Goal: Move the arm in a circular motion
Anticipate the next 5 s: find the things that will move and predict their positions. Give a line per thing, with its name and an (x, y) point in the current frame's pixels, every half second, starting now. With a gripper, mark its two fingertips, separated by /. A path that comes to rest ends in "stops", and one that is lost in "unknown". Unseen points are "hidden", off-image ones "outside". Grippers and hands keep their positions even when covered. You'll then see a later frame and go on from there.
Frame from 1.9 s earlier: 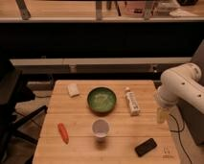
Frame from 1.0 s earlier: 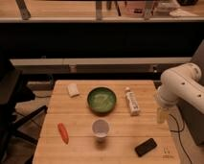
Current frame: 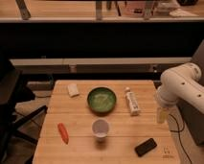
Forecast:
robot's right gripper: (158, 119)/(152, 96) (155, 118)/(150, 95) (154, 117)/(149, 95) (154, 117)/(150, 95) (154, 117)/(150, 95) (154, 118)/(151, 95) (154, 118)/(153, 96) (155, 114)/(154, 99) (155, 107)/(155, 103) (153, 104)/(153, 102) (150, 101)/(150, 99)

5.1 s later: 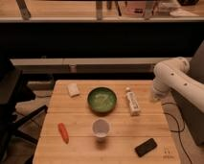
robot's right gripper: (150, 100)/(150, 98) (146, 98)/(146, 96) (143, 98)/(143, 96) (135, 98)/(135, 96) (133, 100)/(133, 98) (129, 102)/(129, 100) (129, 103)/(129, 101) (136, 105)/(135, 103) (138, 105)/(138, 103) (141, 106)/(141, 104) (142, 103)/(142, 101)

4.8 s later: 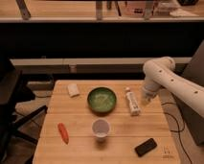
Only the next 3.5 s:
robot's right gripper: (141, 104)/(141, 102) (141, 103)/(141, 101) (141, 101)/(141, 100) (139, 102)/(139, 100) (138, 102)/(137, 101) (135, 104)/(135, 102) (135, 107)/(135, 105) (137, 107)/(137, 105)

